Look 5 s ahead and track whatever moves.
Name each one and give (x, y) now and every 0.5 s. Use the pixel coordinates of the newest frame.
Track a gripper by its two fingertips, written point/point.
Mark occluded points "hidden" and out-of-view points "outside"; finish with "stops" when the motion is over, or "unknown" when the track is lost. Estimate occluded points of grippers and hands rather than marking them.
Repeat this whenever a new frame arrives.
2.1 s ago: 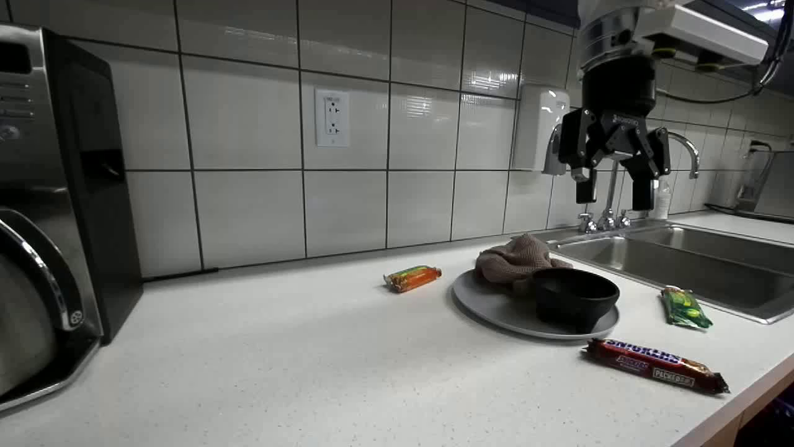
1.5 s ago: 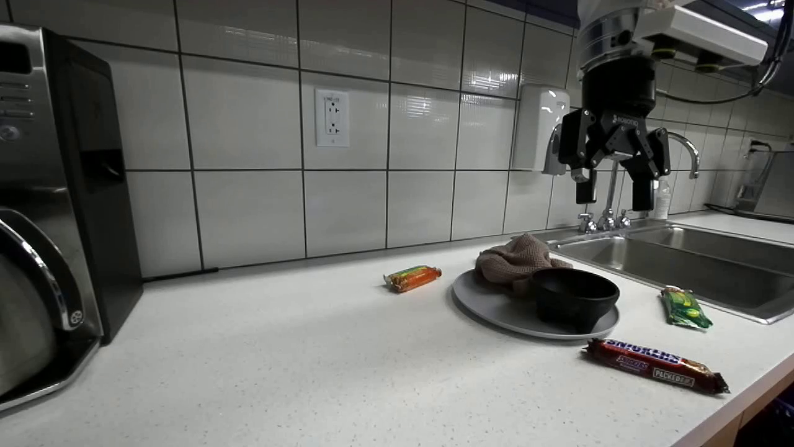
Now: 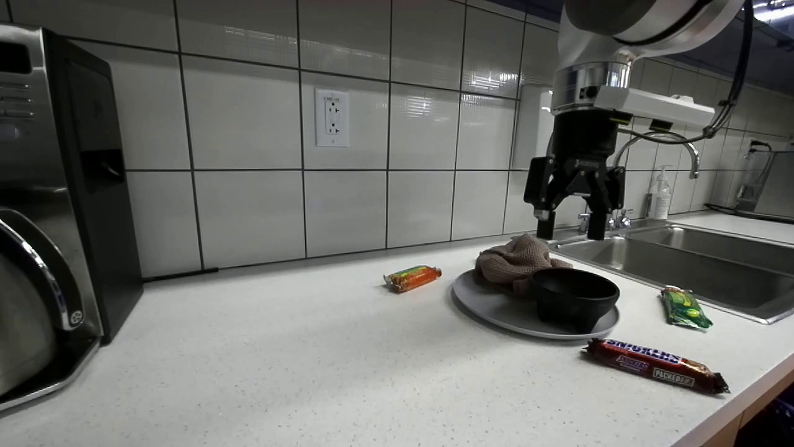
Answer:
black bowl: (574, 298) (574, 298) (574, 298) (574, 298) (574, 298) (569, 294) (555, 292) (537, 292) (512, 289) (484, 289) (457, 303)
gripper: (592, 240)/(548, 240) (583, 258)/(541, 262) (581, 274)/(540, 280) (577, 285)/(537, 293) (565, 297)/(533, 304) (547, 303)/(539, 305) (533, 288)/(529, 289) (512, 292)/(508, 293) (483, 292)/(478, 294) (452, 290)/(448, 292) (422, 305)/(417, 307)

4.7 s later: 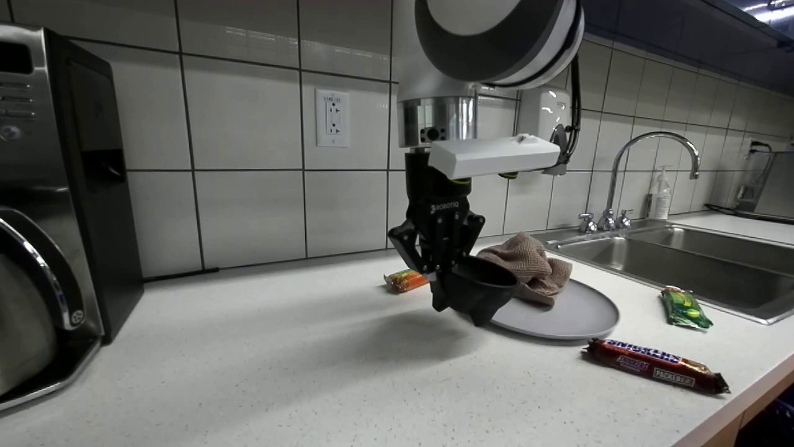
black bowl: (475, 289) (447, 310) (421, 328) (404, 337) stops
gripper: (442, 293)/(437, 295) (412, 314)/(407, 317) (383, 342)/(377, 345) (375, 337)/(348, 354) (380, 299)/(317, 327) (400, 251)/(337, 262) (453, 225)/(398, 229) (502, 221)/(451, 224) (542, 225)/(494, 228) (568, 226)/(521, 229) (575, 235)/(531, 238)

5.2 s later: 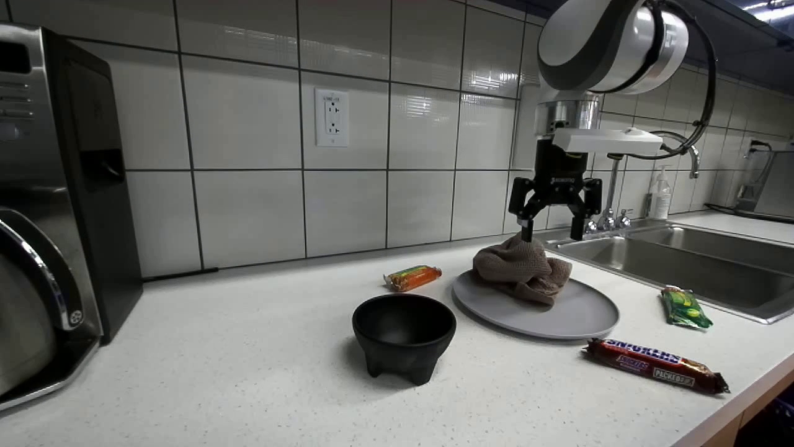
brown towel: (524, 268) (524, 268) (524, 268) (524, 268) (524, 271) (524, 270) (525, 263) (538, 249) (553, 237) (563, 230) (564, 226)
gripper: (573, 240)/(529, 242) (560, 244)/(518, 247) (552, 248)/(511, 252) (547, 253)/(508, 257) (535, 267)/(519, 269) (527, 265)/(525, 265) (525, 242)/(524, 242) (539, 219)/(537, 218) (557, 206)/(555, 206) (568, 198)/(566, 198) (568, 200)/(566, 200)

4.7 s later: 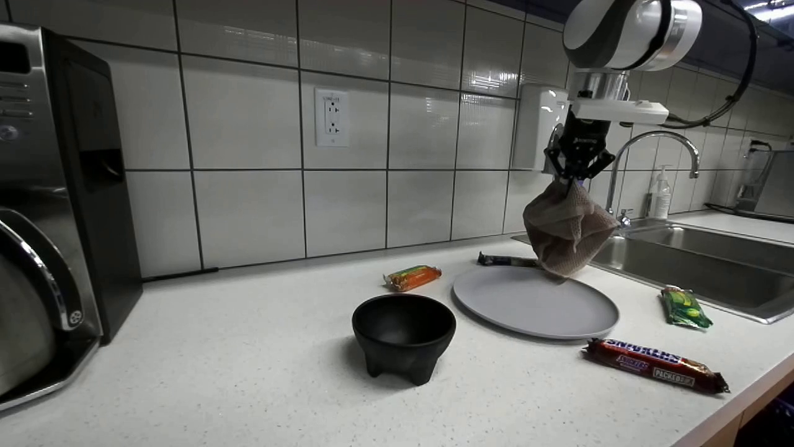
brown towel: (568, 227) (560, 225) (552, 224) (543, 225) (539, 228) (536, 234) stops
gripper: (569, 198)/(567, 198) (564, 201)/(562, 201) (551, 200)/(550, 200) (539, 203)/(538, 203) (536, 205)/(534, 205) (546, 203)/(524, 203) (547, 202)/(512, 200) (548, 205)/(512, 204) (553, 213)/(515, 211) (552, 226)/(511, 222) (544, 228)/(503, 222)

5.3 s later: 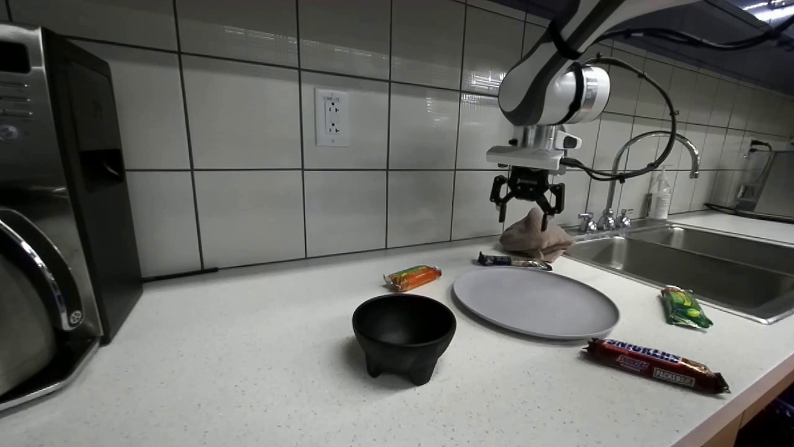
dark-wrapped snack bar: (514, 262) (514, 262) (514, 262) (514, 262) (514, 262) (512, 261) (508, 260) (499, 258) (486, 251) (490, 248) (496, 246)
gripper: (543, 230)/(503, 223) (535, 239)/(498, 229) (529, 250)/(495, 238) (528, 260)/(496, 247) (526, 265)/(496, 250) (523, 268)/(496, 255) (514, 266)/(503, 260) (506, 264)/(495, 259) (491, 255)/(481, 250) (487, 246)/(477, 241) (496, 247)/(485, 241)

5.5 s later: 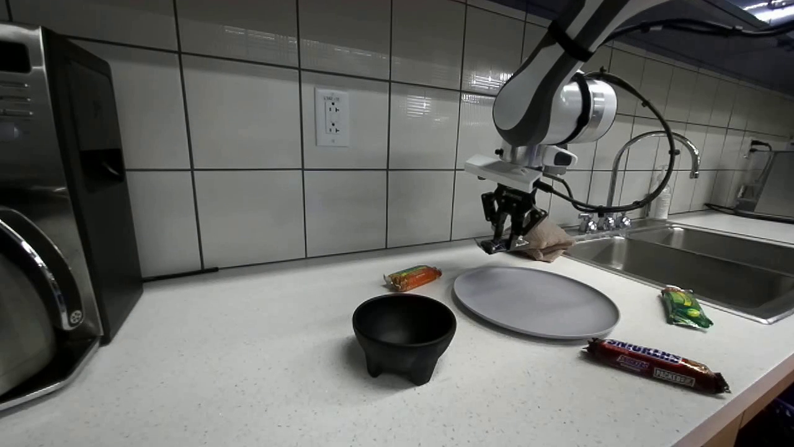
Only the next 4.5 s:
dark-wrapped snack bar: (502, 245) (515, 255) (522, 264) (519, 272) (515, 282) stops
gripper: (510, 249)/(497, 244) (526, 258)/(511, 252) (535, 269)/(519, 264) (530, 273)/(515, 268) (538, 275)/(507, 265) (545, 267)/(501, 254) (561, 259)/(514, 248) (587, 259)/(538, 250) (614, 263)/(562, 254) (647, 270)/(590, 260)

